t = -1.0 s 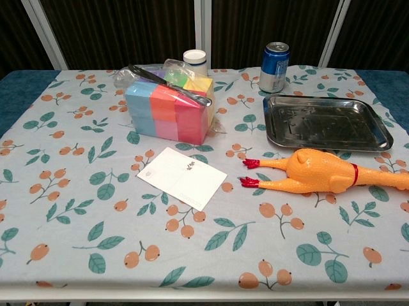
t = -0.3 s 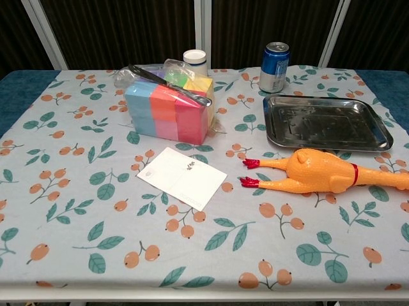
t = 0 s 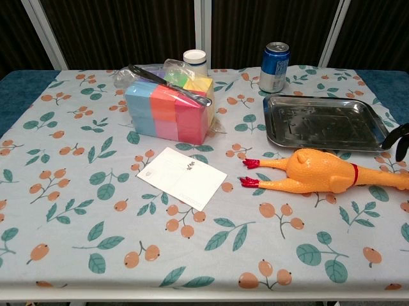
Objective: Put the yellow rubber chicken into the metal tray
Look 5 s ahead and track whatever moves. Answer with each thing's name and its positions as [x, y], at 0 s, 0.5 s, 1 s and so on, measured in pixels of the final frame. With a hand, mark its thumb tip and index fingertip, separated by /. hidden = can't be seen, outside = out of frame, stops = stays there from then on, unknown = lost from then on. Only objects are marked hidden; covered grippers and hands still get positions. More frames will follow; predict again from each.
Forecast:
yellow rubber chicken: [328, 173] [328, 173] [317, 152] [254, 71] [170, 48] [127, 43] [120, 50] [116, 50] [115, 49] [120, 49] [118, 46]
left robot hand: outside outside outside outside [78, 59]/[99, 15] [100, 94]/[114, 39] [97, 78]/[115, 47] [100, 71]/[111, 48] [101, 70]/[107, 46] [101, 71]/[111, 45] [103, 72]/[114, 41]
right robot hand: [406, 178]/[383, 147] [365, 188]/[351, 163] [357, 154]/[344, 131] [306, 55]/[302, 31] [224, 13]/[218, 1] [177, 6]/[164, 1] [165, 14]/[150, 1] [157, 23]/[135, 6] [154, 25]/[126, 11] [161, 15]/[138, 3] [156, 13]/[134, 2]

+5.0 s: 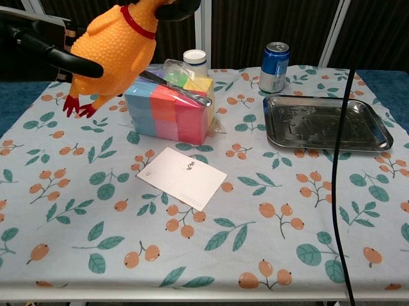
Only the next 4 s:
yellow rubber chicken: [118, 46] [113, 43] [112, 42] [144, 39] [260, 27] [336, 62] [345, 84] [341, 122] [344, 123]
left robot hand: [103, 72]/[114, 41] [109, 58]/[107, 39] [109, 55]/[104, 39] [78, 56]/[105, 21] [31, 63]/[50, 18] outside outside outside outside
right robot hand: [156, 13]/[134, 2] [152, 23]/[128, 9] [153, 24]/[132, 10] [188, 16]/[170, 3] [306, 12]/[309, 1] [379, 59]/[394, 46] [382, 88]/[383, 76] [365, 122]/[372, 108] [390, 105]/[380, 58]

